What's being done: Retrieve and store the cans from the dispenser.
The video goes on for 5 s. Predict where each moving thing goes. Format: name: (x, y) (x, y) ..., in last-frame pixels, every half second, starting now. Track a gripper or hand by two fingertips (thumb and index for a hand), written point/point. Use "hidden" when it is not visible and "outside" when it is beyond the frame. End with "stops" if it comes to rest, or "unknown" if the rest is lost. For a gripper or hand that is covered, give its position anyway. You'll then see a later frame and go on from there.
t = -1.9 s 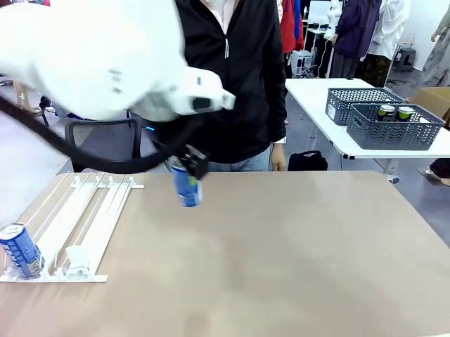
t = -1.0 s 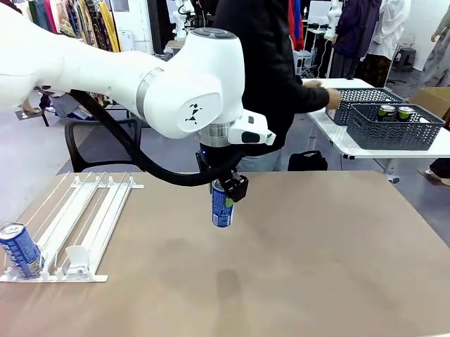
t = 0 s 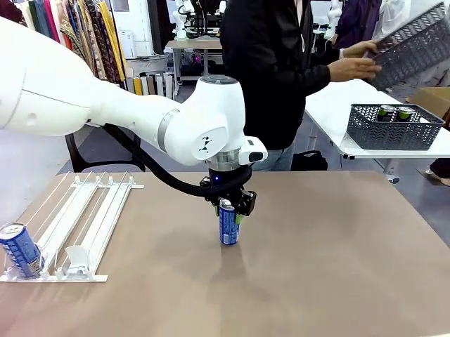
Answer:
blue drink can: (229, 222) (230, 223) (231, 222) (231, 222) (231, 222) (231, 222) (231, 222) (231, 222) (278, 197) (346, 183) (366, 192)
gray plastic basket: (411, 48) (372, 149) (358, 196) (371, 208) stops
hand on the left: (374, 62)/(382, 68) (314, 126)/(318, 140) (304, 151)/(305, 164) (287, 156)/(287, 171) (200, 172)/(196, 182) (187, 175)/(182, 184) (199, 166)/(196, 176) (227, 175)/(228, 188) (276, 180)/(286, 190) (344, 167)/(358, 174) (348, 164)/(357, 175)
hand on the right: (369, 51)/(379, 51) (364, 125)/(375, 121) (364, 156)/(379, 160) (367, 158)/(384, 172) (291, 170)/(298, 178) (254, 173)/(258, 181) (266, 172)/(271, 181) (284, 172)/(290, 180) outside outside outside
robot's left gripper: (239, 222)/(221, 215) (240, 224)/(222, 216) (244, 203)/(215, 191) (172, 131)/(144, 132) (6, 124)/(5, 152) outside outside outside outside outside outside

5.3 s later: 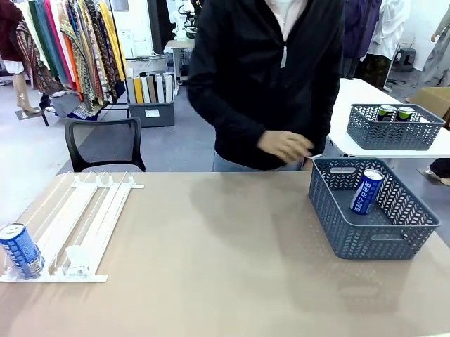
blue drink can: (22, 251) (22, 251) (22, 251) (22, 251) (17, 243) (8, 231) (1, 219) (1, 210) (0, 200) (89, 192) (203, 202)
hand on the left: (309, 143)/(311, 154) (205, 173)/(200, 183) (197, 174)/(193, 183) (190, 175)/(186, 184) (196, 175)/(191, 184) (210, 175)/(206, 184) (220, 176)/(216, 185) (215, 176)/(211, 185) (210, 176)/(206, 185) (207, 176)/(203, 185) outside
hand on the right: (303, 171)/(307, 178) (274, 172)/(279, 180) (272, 172)/(277, 180) (270, 171)/(274, 180) (278, 171)/(283, 180) (294, 171)/(298, 180) (306, 171)/(309, 180) (298, 172)/(301, 180) (290, 172)/(294, 180) (285, 172)/(289, 180) (284, 172)/(288, 180)
robot's left gripper: outside (19, 231)/outside (30, 245)/(1, 241) (32, 250)/(3, 246) (30, 249)/(8, 245) (26, 247)/(8, 243) outside outside outside (75, 178)/(52, 175) (225, 198)/(202, 196)

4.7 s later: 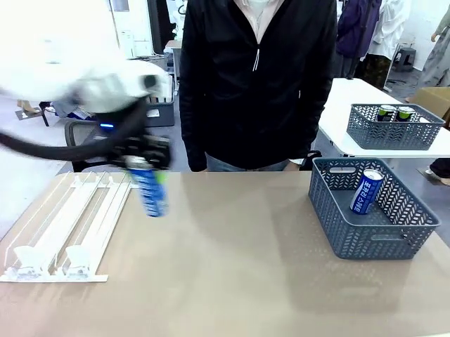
blue drink can: (148, 188) (239, 211) (245, 216) (239, 217) (233, 217) (228, 217) (232, 214) (275, 197) (317, 181) (344, 175) (349, 187)
hand on the left: (207, 176)/(203, 185) outside outside outside outside outside outside outside outside (312, 153)/(325, 152) (260, 162)/(266, 165)
hand on the right: (284, 172)/(288, 180) (283, 172)/(288, 180) (283, 172)/(288, 180) (283, 172)/(287, 180) (282, 172)/(287, 180) (282, 172)/(286, 180) (283, 172)/(287, 180) (288, 172)/(292, 180) (292, 171)/(297, 179) (291, 171)/(296, 179) (281, 172)/(286, 180)
robot's left gripper: (153, 181)/(130, 179) (252, 208)/(230, 205) (257, 213)/(235, 210) (256, 215)/(235, 212) (236, 217)/(217, 215) (242, 216)/(214, 213) (244, 182)/(209, 185) (165, 140)/(141, 165) (37, 125)/(46, 165) (28, 135)/(38, 174) (29, 133)/(39, 172)

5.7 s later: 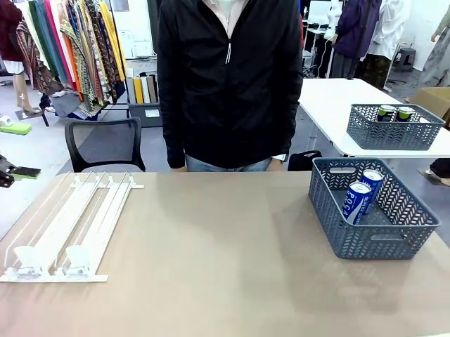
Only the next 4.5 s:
blue drink can: (366, 192) (366, 192) (366, 192) (371, 153) (378, 105) (381, 72) (371, 104) stops
blue drink can: (356, 203) (356, 203) (356, 203) (359, 160) (362, 106) (364, 70) (356, 102) stops
gray plastic basket: (371, 208) (371, 208) (371, 208) (374, 165) (377, 113) (378, 76) (368, 107) stops
hand on the left: (186, 175)/(183, 185) (214, 166)/(209, 173) (306, 162)/(303, 184) (346, 131)/(346, 151) (369, 92)/(372, 106) (385, 67)/(390, 75) (371, 95)/(378, 103) (307, 149)/(304, 159) (200, 171)/(195, 181) (189, 175)/(184, 184)
hand on the right: (267, 173)/(272, 181) (279, 169)/(284, 174) (370, 158)/(380, 166) (379, 124)/(389, 130) (362, 84)/(371, 86) (349, 52)/(356, 51) outside (312, 137)/(320, 145) (280, 164)/(286, 172) (266, 173)/(271, 181)

